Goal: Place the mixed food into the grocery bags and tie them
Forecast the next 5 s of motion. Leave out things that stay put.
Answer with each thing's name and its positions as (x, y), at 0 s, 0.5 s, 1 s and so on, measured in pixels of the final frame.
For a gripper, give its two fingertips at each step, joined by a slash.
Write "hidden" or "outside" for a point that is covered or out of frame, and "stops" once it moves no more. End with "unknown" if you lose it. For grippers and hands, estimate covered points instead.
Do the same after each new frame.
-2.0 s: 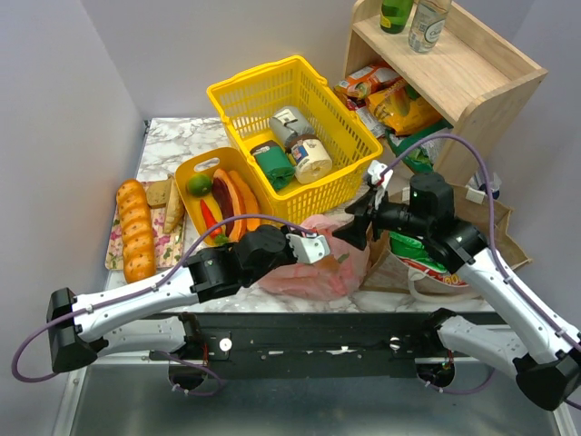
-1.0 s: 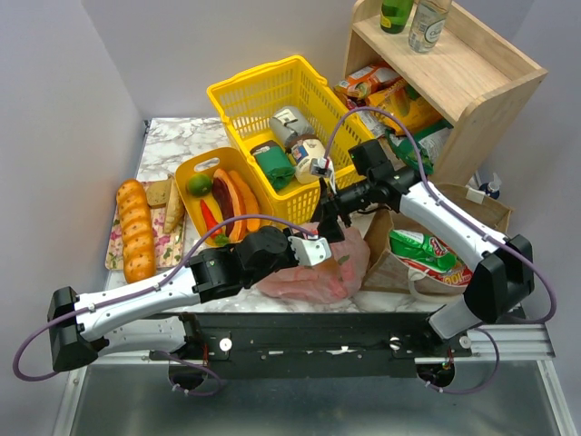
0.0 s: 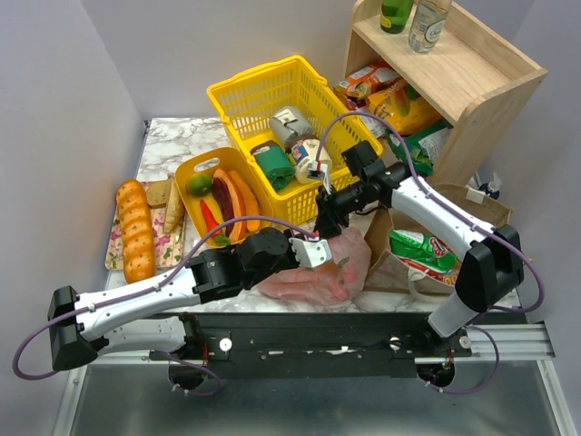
robot's right gripper: (311, 241)/(312, 234) (309, 245)/(312, 238) (308, 248)/(313, 236) (307, 247)/(311, 237) (313, 236)/(313, 236) (315, 239)/(319, 235) (332, 221)/(341, 209) (319, 211)/(323, 206) (319, 231)/(321, 226) (313, 236)/(315, 232) (313, 241)/(314, 237)

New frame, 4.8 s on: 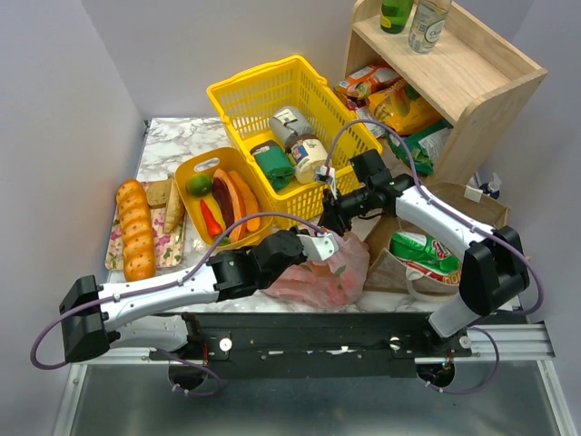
robot's left gripper: (294, 232)/(294, 232) (297, 228)/(297, 228) (298, 228)/(298, 228) (300, 228)/(300, 228) (303, 230)/(303, 230) (305, 230)/(305, 230) (290, 218)/(311, 234) (301, 240)/(311, 246) (293, 240)/(305, 246) (291, 230)/(305, 239) (303, 231)/(307, 233)
robot's right gripper: (313, 240)/(314, 235) (314, 247)/(314, 243) (313, 251)/(313, 248) (311, 254)/(312, 247) (307, 252)/(309, 244) (307, 246)/(307, 246) (311, 243)/(311, 243) stops

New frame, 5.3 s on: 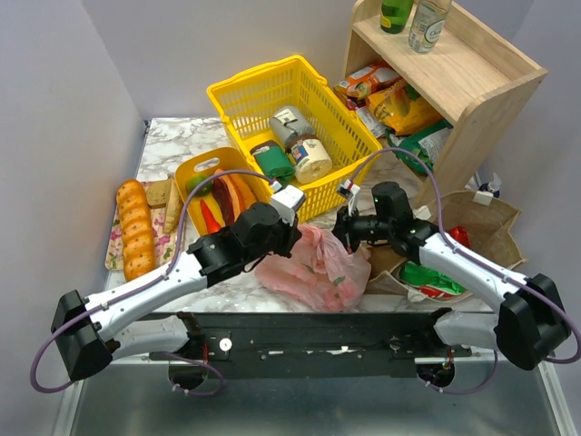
pink plastic bag: (316, 270) (316, 268) (316, 268) (317, 261) (317, 254) (318, 249) (319, 245) (316, 242) stops
robot's left gripper: (300, 233)/(300, 233) (295, 234)/(295, 234) (289, 234)/(289, 234) (277, 233)/(277, 233) (269, 232)/(269, 232) (269, 232)/(269, 232) (266, 232)/(266, 232) (254, 229)/(254, 229) (245, 229)/(245, 229) (240, 229)/(240, 229) (243, 230)/(248, 232)
robot's right gripper: (319, 247)/(319, 247) (326, 241)/(326, 241) (328, 241)/(328, 241) (342, 241)/(342, 241) (348, 225)/(348, 225) (360, 214)/(360, 214) (364, 210)/(364, 210) (371, 207)/(371, 207) stops

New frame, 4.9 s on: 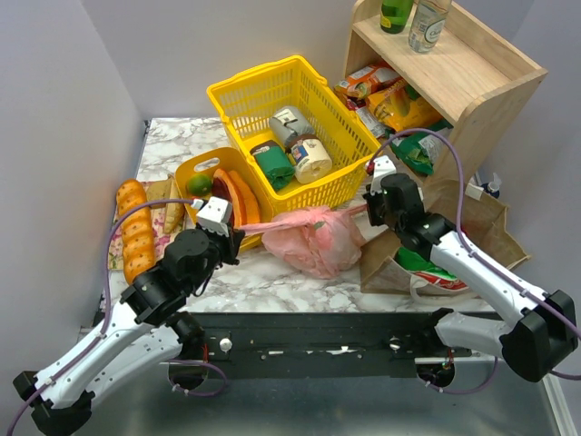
pink plastic bag: (313, 241) (311, 246) (309, 252) (305, 253) (303, 256) (318, 250) (351, 189) (429, 203) (447, 213) (447, 223) (446, 232)
robot's left gripper: (242, 231)/(242, 231) (239, 202)/(269, 217) (210, 177)/(241, 183) (210, 185)/(241, 191) (210, 185)/(240, 191) (209, 184)/(240, 191) (211, 186)/(241, 193) (221, 186)/(250, 196) (231, 188)/(259, 201) (241, 192)/(268, 208) (238, 191)/(266, 206)
robot's right gripper: (371, 204)/(371, 204) (352, 213)/(375, 196) (305, 239)/(326, 215) (295, 242)/(318, 223) (303, 233)/(303, 233) (320, 236)/(320, 236) (390, 138)/(390, 138) (457, 186)/(457, 186) (477, 211)/(477, 211) (466, 242)/(483, 241) (459, 211)/(494, 212)

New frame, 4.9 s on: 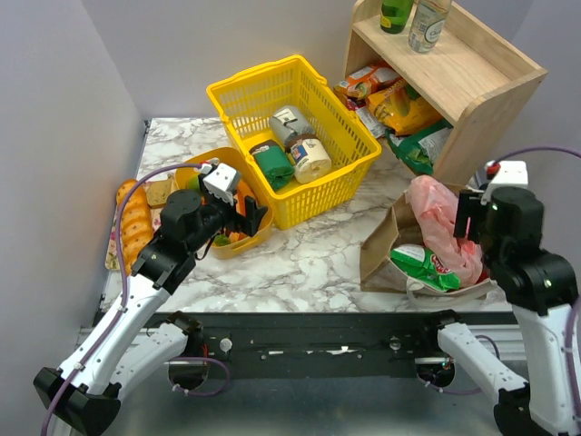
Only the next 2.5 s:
robot's left gripper: (238, 191)/(266, 206) (238, 191)/(266, 206) (238, 191)/(266, 206) (236, 190)/(265, 205) (197, 176)/(230, 180) (187, 167)/(221, 169)
robot's right gripper: (465, 214)/(501, 216) (417, 197)/(436, 196) (432, 219)/(432, 219) (420, 218)/(453, 224) (430, 186)/(468, 190) (438, 180)/(477, 182)

